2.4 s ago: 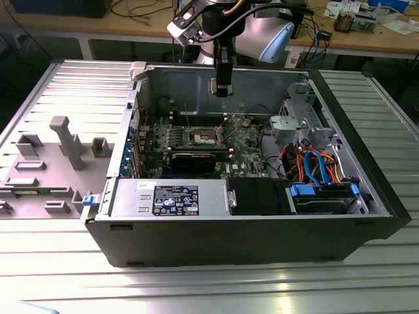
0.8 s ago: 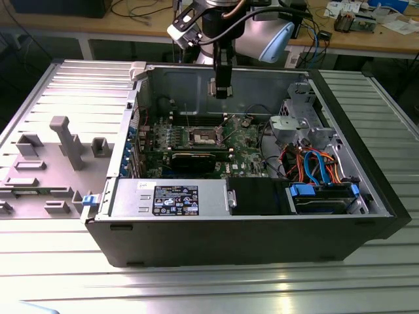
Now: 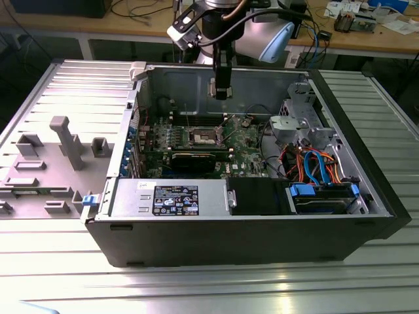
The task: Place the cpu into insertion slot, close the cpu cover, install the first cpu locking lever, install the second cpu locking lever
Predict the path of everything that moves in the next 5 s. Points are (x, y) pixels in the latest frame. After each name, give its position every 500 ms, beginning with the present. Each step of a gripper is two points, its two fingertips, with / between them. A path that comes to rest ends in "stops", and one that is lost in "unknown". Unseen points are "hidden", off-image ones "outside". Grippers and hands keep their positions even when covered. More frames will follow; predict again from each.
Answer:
square silver cpu chip: (220, 90) (220, 90) (220, 90) (220, 91) (219, 91) (219, 92) (219, 93) (218, 94) (217, 95) (216, 97) (215, 98)
gripper: (220, 99)/(220, 86) (220, 99)/(220, 87) (220, 100)/(220, 87) (220, 100)/(220, 88) (220, 101)/(220, 88) (220, 101)/(219, 89) (220, 101)/(219, 89) (220, 101)/(219, 89) (219, 102)/(219, 90) (217, 105)/(217, 92) (215, 108)/(215, 95)

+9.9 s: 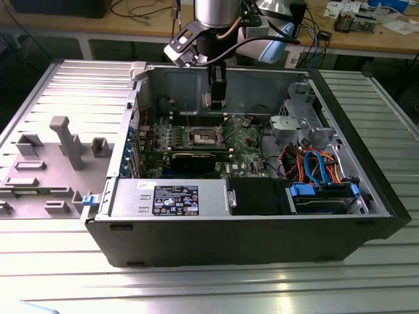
square silver cpu chip: (215, 100) (215, 100) (215, 101) (214, 102) (213, 104) (212, 107) (211, 109) (211, 112) stops
gripper: (215, 108)/(214, 95) (215, 108)/(214, 95) (215, 108)/(214, 95) (216, 110)/(214, 97) (214, 113)/(212, 99) (213, 116)/(211, 103) (212, 118)/(211, 105) (212, 120)/(210, 107) stops

